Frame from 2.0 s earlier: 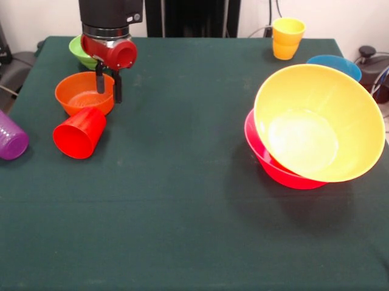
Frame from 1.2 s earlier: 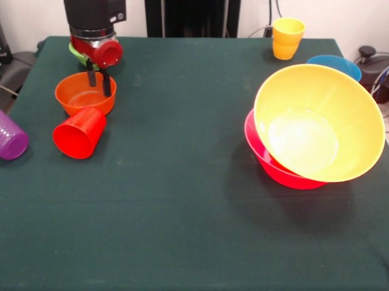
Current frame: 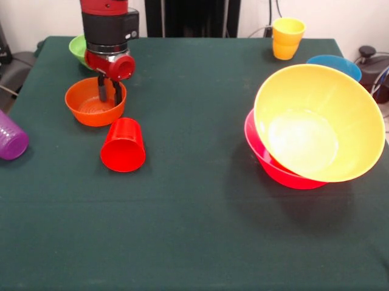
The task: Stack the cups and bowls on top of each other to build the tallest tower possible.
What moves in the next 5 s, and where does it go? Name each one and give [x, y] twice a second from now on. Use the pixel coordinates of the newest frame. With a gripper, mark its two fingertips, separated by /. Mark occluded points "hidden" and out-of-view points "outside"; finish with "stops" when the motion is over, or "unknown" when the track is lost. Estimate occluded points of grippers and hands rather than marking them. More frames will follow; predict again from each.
orange bowl: [95, 102] [95, 97] [94, 96] [94, 96] [94, 96] [94, 96] [96, 93] [111, 84] [103, 90] [95, 101] [94, 104]
red cup: [123, 145] [119, 145] [103, 145] [81, 143] [65, 139] [63, 139] [69, 141] [76, 142] [81, 143] stops
gripper: [118, 108]/[106, 101] [108, 98]/[97, 92] [98, 90]/[88, 83] [93, 83]/[83, 76] [99, 75]/[87, 68] [124, 81]/[110, 75] [143, 90]/[130, 85] [152, 95]/[139, 89] [146, 94]/[133, 88] [133, 90]/[121, 85] [129, 91]/[117, 85]

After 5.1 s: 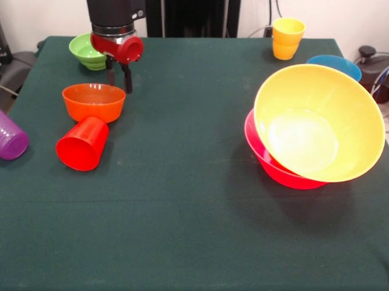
orange bowl: [94, 104] [88, 106] [87, 109] stops
gripper: [128, 92]/[116, 86] [123, 94]/[111, 87] [112, 87]/[100, 80] [100, 76]/[88, 69] [96, 91]/[84, 84] [94, 108]/[81, 102] [95, 112]/[82, 106] [97, 112]/[84, 106] [104, 113]/[90, 107] [124, 118]/[109, 113] [138, 124]/[123, 119]

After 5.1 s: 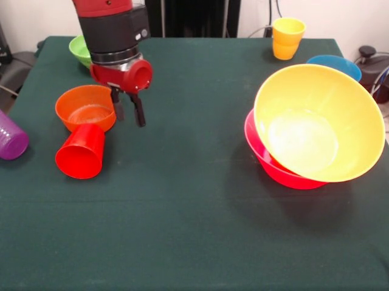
orange bowl: [87, 109] [87, 109] [87, 109] [87, 109] [87, 109] [87, 109] [87, 109] [89, 109] [97, 104] [109, 93] [103, 94]
gripper: [141, 126]/[126, 121] [140, 127]/[125, 122] [121, 112]/[106, 107] [121, 110]/[106, 105] [128, 113]/[113, 108] [132, 110]/[117, 105] [130, 110]/[117, 105] [129, 113]/[116, 108] [135, 117]/[122, 112] [138, 119]/[125, 114] [128, 120]/[119, 117]

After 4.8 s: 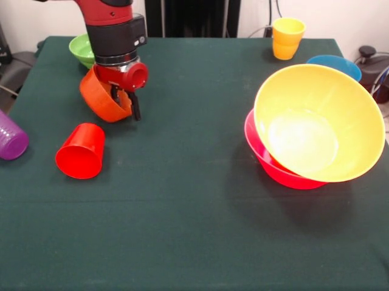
orange bowl: [108, 93] [92, 96] [80, 101] [67, 100] [50, 71] [55, 60] [73, 47] [88, 30] [106, 28] [132, 41] [149, 55]
gripper: [133, 119]/[122, 115] [115, 123]/[110, 120] [105, 120]/[102, 119] [76, 89]/[76, 89] [59, 59]/[59, 59] [66, 50]/[66, 50] [86, 36]/[86, 36] [97, 13]/[97, 13] [115, 10]/[115, 10] [154, 31]/[154, 31] [170, 43]/[170, 43]

